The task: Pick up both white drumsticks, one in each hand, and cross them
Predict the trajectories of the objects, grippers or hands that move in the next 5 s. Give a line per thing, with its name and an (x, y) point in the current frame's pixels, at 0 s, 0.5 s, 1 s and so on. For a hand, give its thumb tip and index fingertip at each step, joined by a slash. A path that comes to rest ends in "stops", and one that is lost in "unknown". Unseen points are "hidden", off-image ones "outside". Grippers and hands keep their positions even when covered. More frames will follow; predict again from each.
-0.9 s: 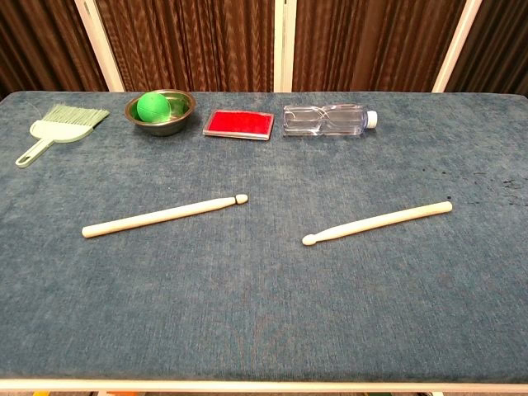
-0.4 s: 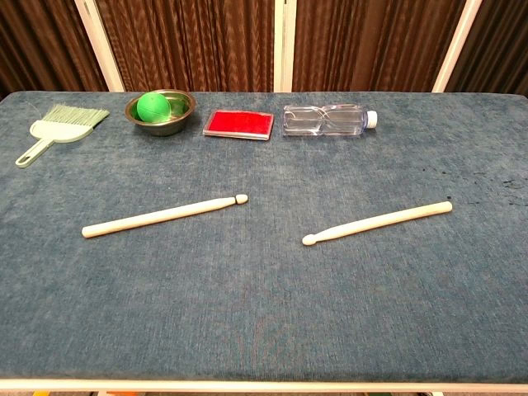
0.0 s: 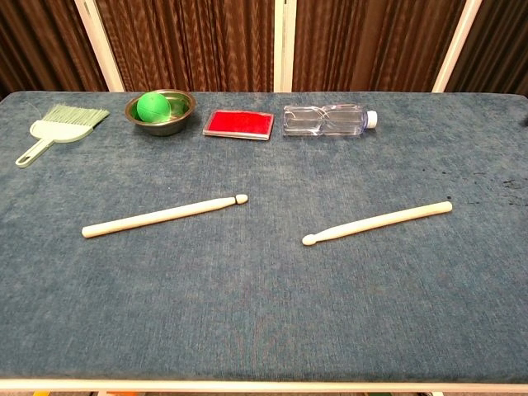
white wooden drumstick: (379, 222) (379, 222) (379, 222) (378, 220) (377, 219) (393, 169) (446, 95) (483, 70) (480, 82) (480, 86) (480, 91)
left robot hand: outside outside outside outside outside outside (75, 186)/(89, 152) (105, 214)/(118, 185) (117, 233)/(123, 208) (119, 234)/(121, 214) (120, 230)/(119, 215)
right robot hand: outside (441, 216)/(417, 189) (428, 216)/(412, 202) (422, 215)/(413, 205) (418, 216)/(411, 205) (441, 171)/(430, 157) outside outside outside outside outside

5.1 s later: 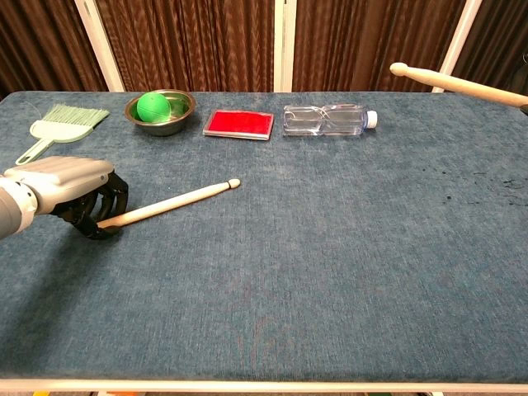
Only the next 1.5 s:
white wooden drumstick: (161, 206) (178, 160) (231, 93) (279, 73)
white wooden drumstick: (480, 92) (463, 100) (369, 101) (300, 93)
left robot hand: (120, 229)/(119, 215) (134, 192)/(132, 178) (177, 144)/(174, 129) (219, 132)/(215, 118)
right robot hand: outside outside (411, 159)/(408, 142) (346, 158)/(342, 140)

